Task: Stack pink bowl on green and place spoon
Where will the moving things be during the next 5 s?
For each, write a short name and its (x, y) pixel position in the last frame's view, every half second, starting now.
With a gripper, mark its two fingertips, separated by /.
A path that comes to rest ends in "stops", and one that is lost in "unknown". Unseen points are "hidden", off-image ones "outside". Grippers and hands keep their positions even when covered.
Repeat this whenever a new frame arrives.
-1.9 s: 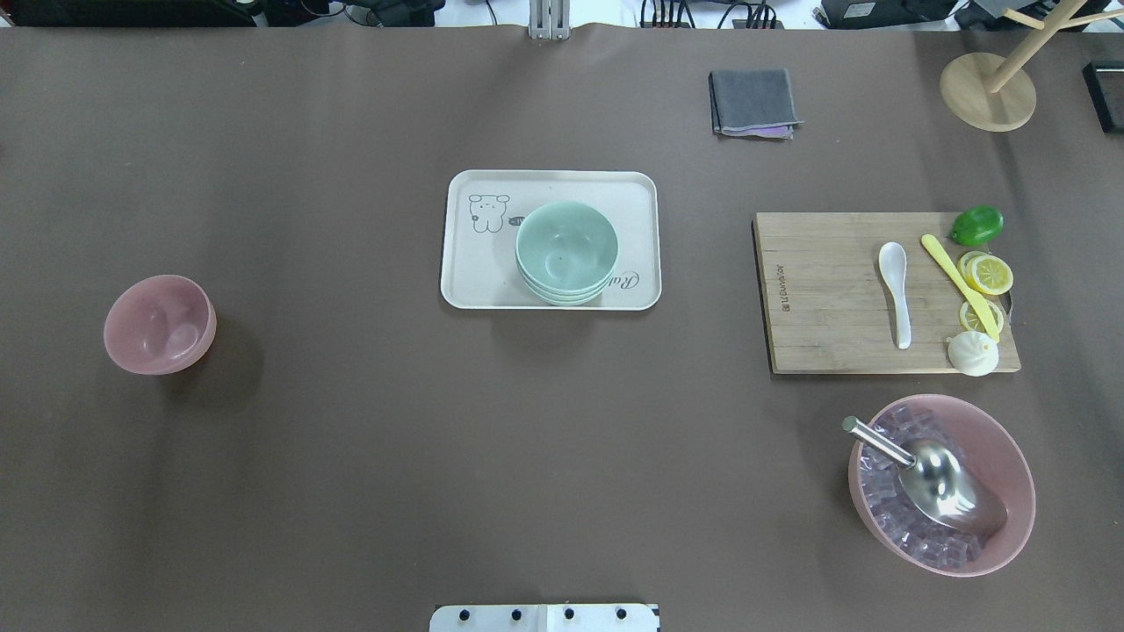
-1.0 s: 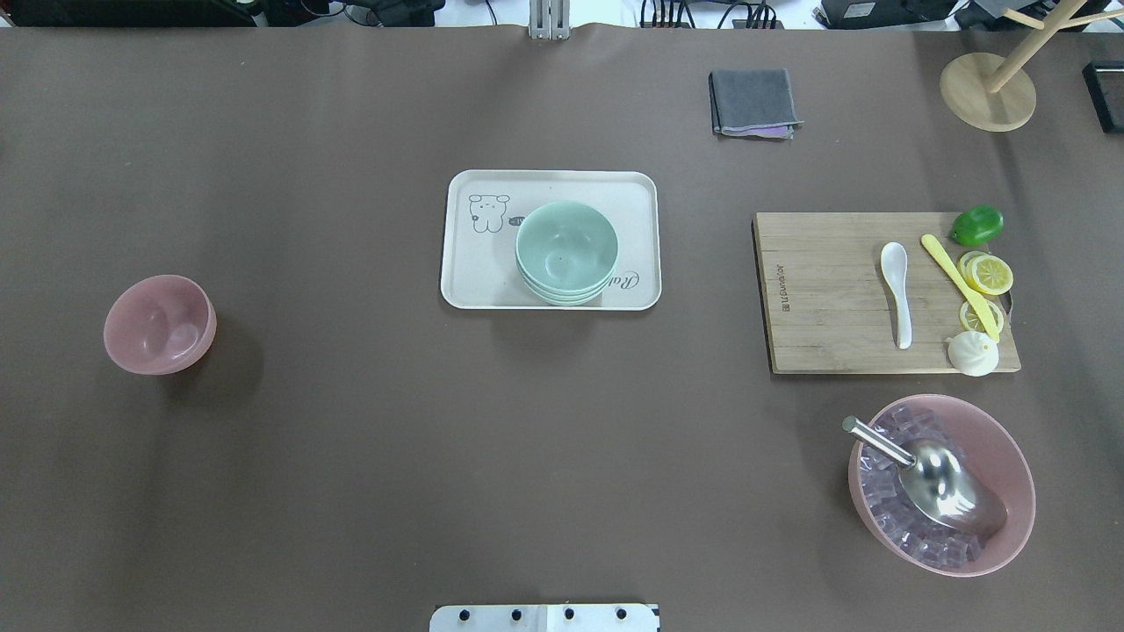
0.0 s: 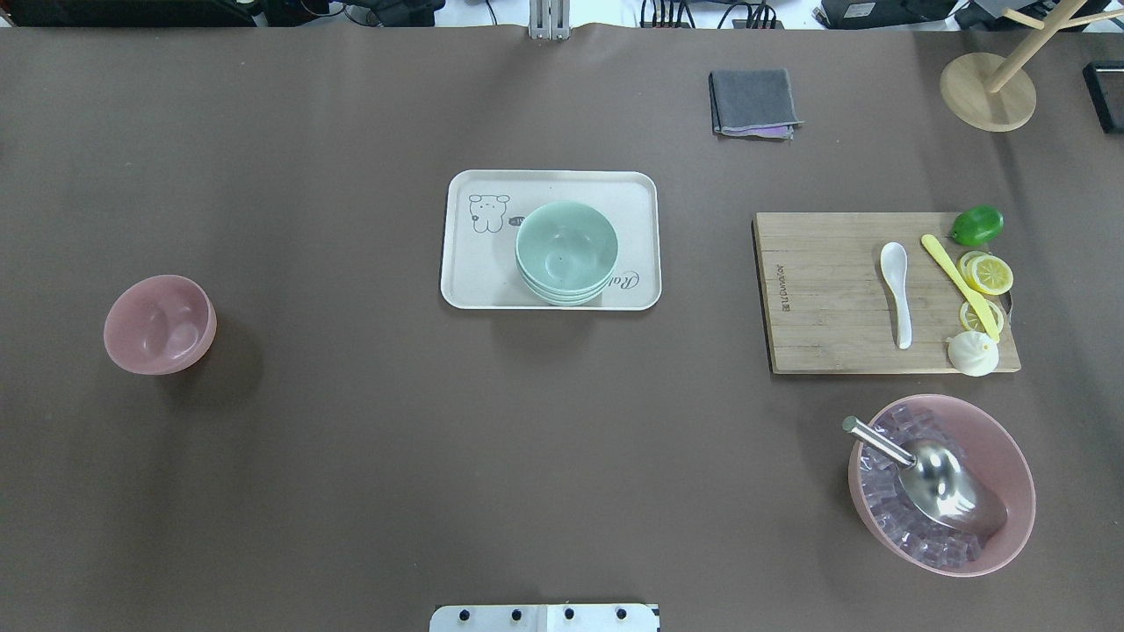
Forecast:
small pink bowl: (160, 325) (160, 325) (160, 325) (160, 325) (160, 325) (160, 325) (160, 322) (180, 313) (292, 244) (481, 209) (559, 217)
robot's left gripper: outside outside outside outside/(2, 216) (28, 260)/(90, 259) (82, 293)/(133, 297) (109, 304)/(140, 307) (140, 310)/(142, 310) (247, 248)/(249, 247) (433, 221)/(436, 221) (509, 219)/(512, 219)
robot's right gripper: outside outside (1083, 230)/outside (967, 244)/(1026, 243) (898, 257)/(958, 259) (884, 259)/(943, 261) (881, 257)/(941, 260) (881, 256)/(941, 260) (873, 264)/(932, 268) (868, 278)/(927, 281) (868, 281)/(927, 283)

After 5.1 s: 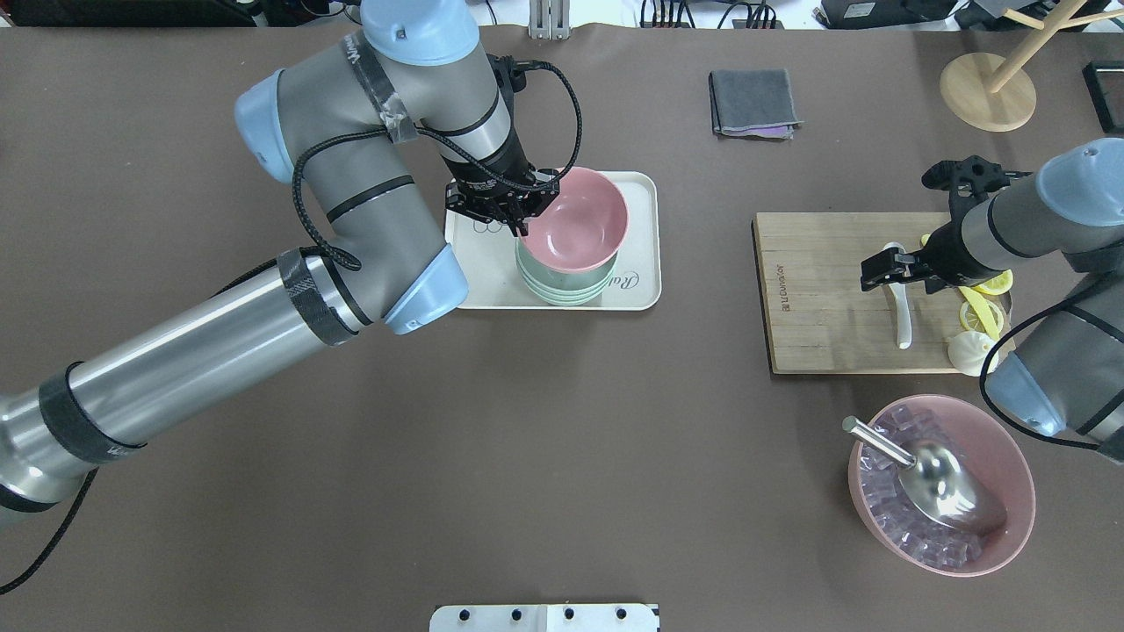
small pink bowl: (574, 221) (571, 242) stops
white soup spoon: (897, 290) (897, 290) (897, 290) (892, 290) (887, 280) (833, 256) (677, 223) (585, 249) (572, 266) stops
robot's left gripper: (517, 226)/(520, 226) (523, 238)/(531, 236) (472, 186)/(536, 169) (434, 154)/(502, 130) (410, 140)/(479, 113) (328, 133)/(396, 103) (161, 147)/(227, 134) (107, 154)/(173, 148) (106, 153)/(172, 147) (100, 154)/(166, 148) outside/(47, 175)
robot's right gripper: (867, 280)/(927, 283) (866, 280)/(926, 283) (871, 287)/(923, 289) (877, 289)/(906, 291) (887, 285)/(892, 285) (828, 235)/(832, 235) (644, 208)/(649, 210) (573, 232)/(578, 234) (557, 236)/(590, 246) (575, 213)/(641, 234) (798, 168)/(865, 173)

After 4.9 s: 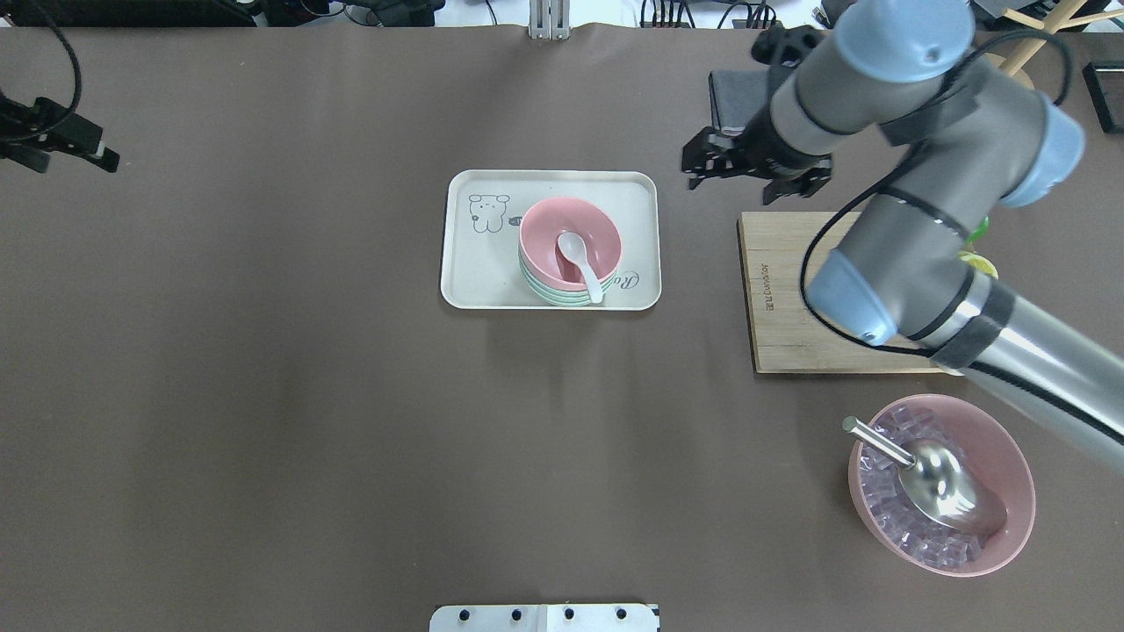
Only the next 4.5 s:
robot's left gripper: (27, 165)/(92, 168) outside outside outside outside outside outside outside outside outside
robot's right gripper: (732, 175)/(799, 186) (968, 169)/(1035, 162) (1104, 180)/outside (1117, 183)/outside (1122, 192)/outside outside outside outside outside outside

